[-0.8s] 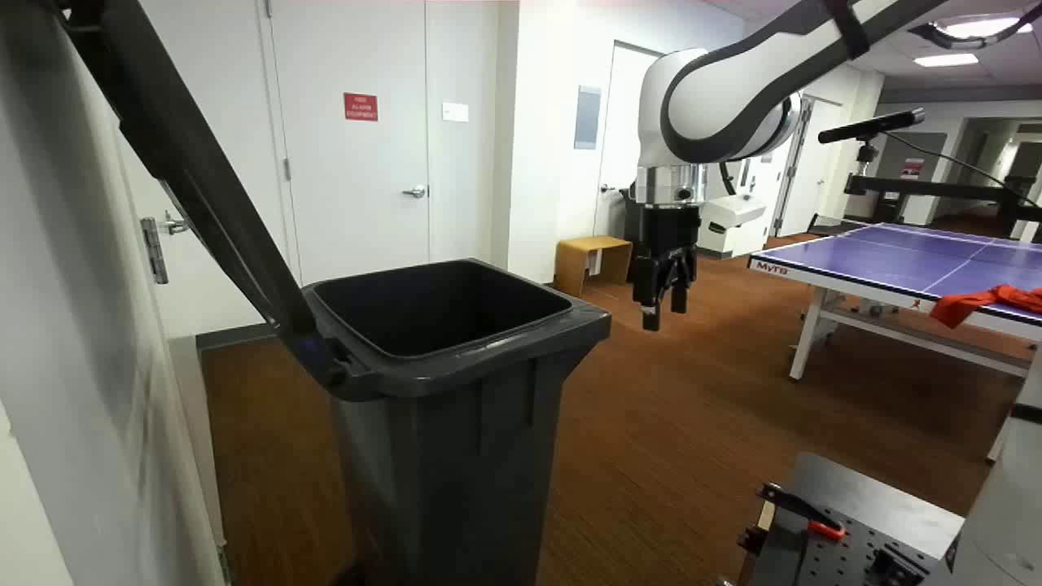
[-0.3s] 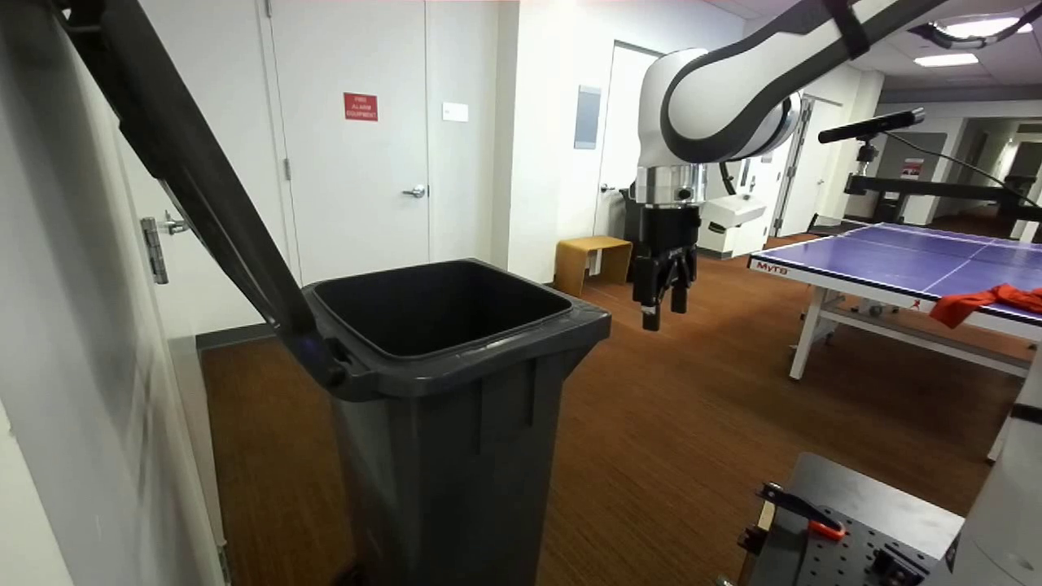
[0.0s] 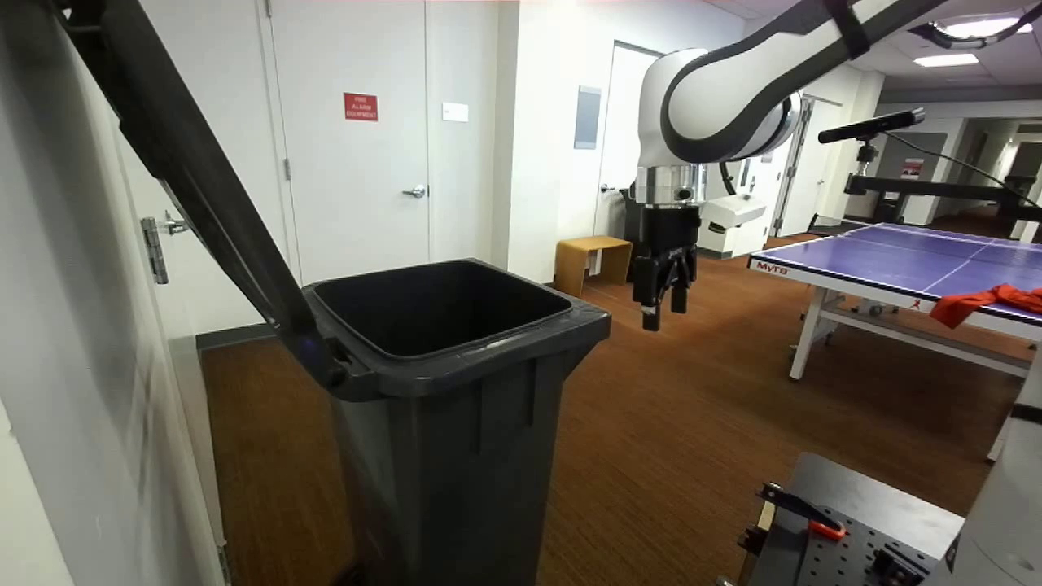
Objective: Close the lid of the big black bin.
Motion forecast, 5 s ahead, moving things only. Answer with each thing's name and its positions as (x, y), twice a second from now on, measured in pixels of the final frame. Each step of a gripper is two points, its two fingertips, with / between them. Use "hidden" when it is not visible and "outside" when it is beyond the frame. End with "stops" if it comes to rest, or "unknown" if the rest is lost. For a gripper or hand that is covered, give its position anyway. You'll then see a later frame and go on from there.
black bin lid: (199, 176) (199, 176) (199, 176) (199, 176) (199, 176) (199, 176) (199, 176) (199, 176) (199, 176) (202, 176) (246, 175)
gripper: (678, 311)/(654, 328) (645, 299)/(623, 319) (555, 223)/(536, 250) (521, 188)/(500, 216) (466, 153)/(437, 177) (333, 92)/(278, 108) (248, 56)/(172, 68) (199, 52)/(111, 65) (160, 49)/(99, 60) (141, 51)/(116, 53) (199, 43)/(175, 42)

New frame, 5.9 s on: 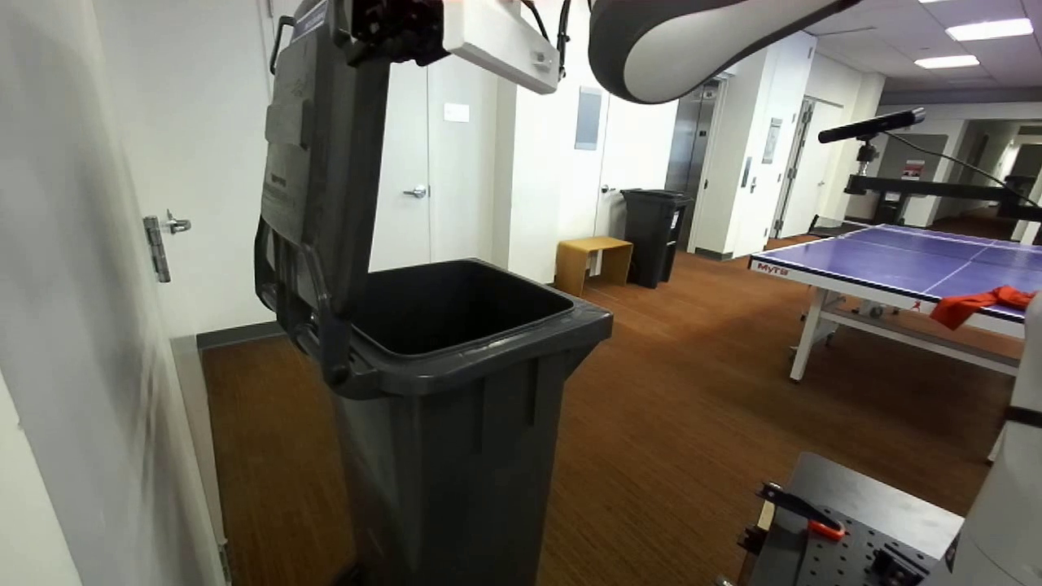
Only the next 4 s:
black bin lid: (322, 173) (366, 190) (396, 212) (413, 232) (421, 249) (427, 265) (431, 281) (431, 295) (431, 308)
gripper: (369, 64)/(351, 58) (439, 99)/(425, 91) (493, 141)/(482, 133) (522, 177)/(513, 168) (528, 199)/(520, 190) (535, 223)/(527, 214) (548, 254)/(532, 238) (601, 347)/(560, 321) (618, 325)/(573, 307)

